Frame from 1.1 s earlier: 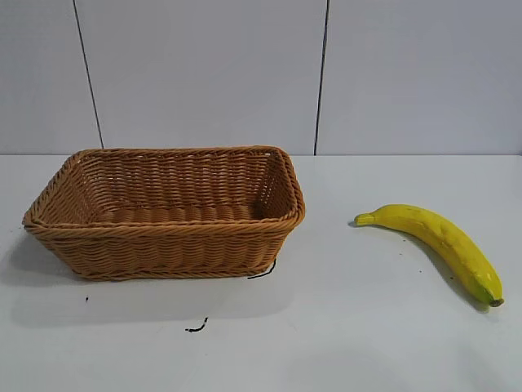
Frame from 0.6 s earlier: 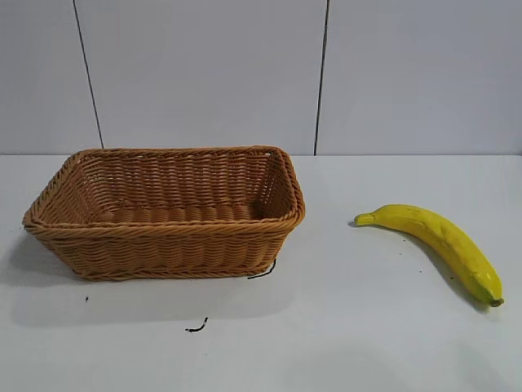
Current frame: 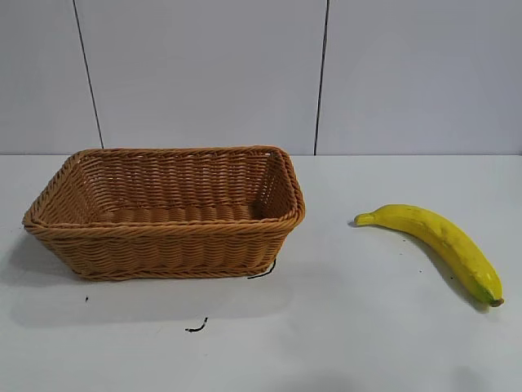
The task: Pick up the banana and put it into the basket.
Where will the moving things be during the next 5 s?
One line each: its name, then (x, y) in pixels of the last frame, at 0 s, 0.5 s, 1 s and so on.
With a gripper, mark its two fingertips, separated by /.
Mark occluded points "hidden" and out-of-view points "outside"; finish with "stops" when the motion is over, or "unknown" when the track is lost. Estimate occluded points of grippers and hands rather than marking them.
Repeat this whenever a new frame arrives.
yellow banana: (440, 239) (440, 239) (440, 239) (440, 239) (440, 239) (441, 236) (444, 220) (453, 99) (388, 33) (244, 75) (175, 148)
black robot gripper: outside outside (487, 122)/(518, 120) (437, 200)/(505, 198) (422, 244)/(485, 242) (426, 250)/(477, 246) (440, 237)/(478, 227) (450, 117)/(493, 108) (386, 54)/(427, 41) (245, 99)/(281, 83) (178, 166)/(208, 150)

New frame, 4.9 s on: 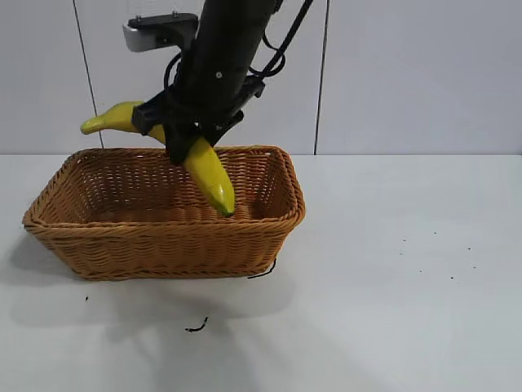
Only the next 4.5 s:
yellow banana: (174, 145) (178, 161) (167, 202) (158, 216) (155, 221) stops
black robot gripper: (176, 163)/(207, 148) (181, 176)/(212, 157) (224, 161)/(271, 142) (312, 121)/(371, 109) (410, 109)/(476, 106) (455, 118)/(512, 116) outside outside outside outside

